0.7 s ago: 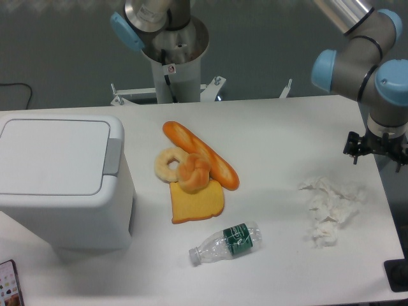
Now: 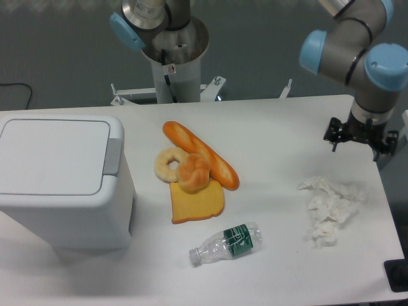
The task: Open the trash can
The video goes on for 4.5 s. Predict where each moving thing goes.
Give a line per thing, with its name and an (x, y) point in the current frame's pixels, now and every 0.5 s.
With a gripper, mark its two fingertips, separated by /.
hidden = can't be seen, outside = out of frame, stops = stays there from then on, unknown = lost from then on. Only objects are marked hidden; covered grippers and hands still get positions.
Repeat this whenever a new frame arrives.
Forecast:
white trash can lid: (54, 157) (54, 157) (54, 157) (54, 157) (54, 157) (54, 157) (54, 157) (53, 156) (21, 145) (5, 140)
gripper: (375, 160)/(337, 150) (346, 134)/(309, 129) (294, 130)/(257, 125) (208, 134)/(201, 133) (172, 134)/(171, 134) (138, 147)/(136, 147) (118, 155)/(117, 155) (119, 161)/(117, 161) (117, 164)/(116, 163) (160, 166)/(137, 163)

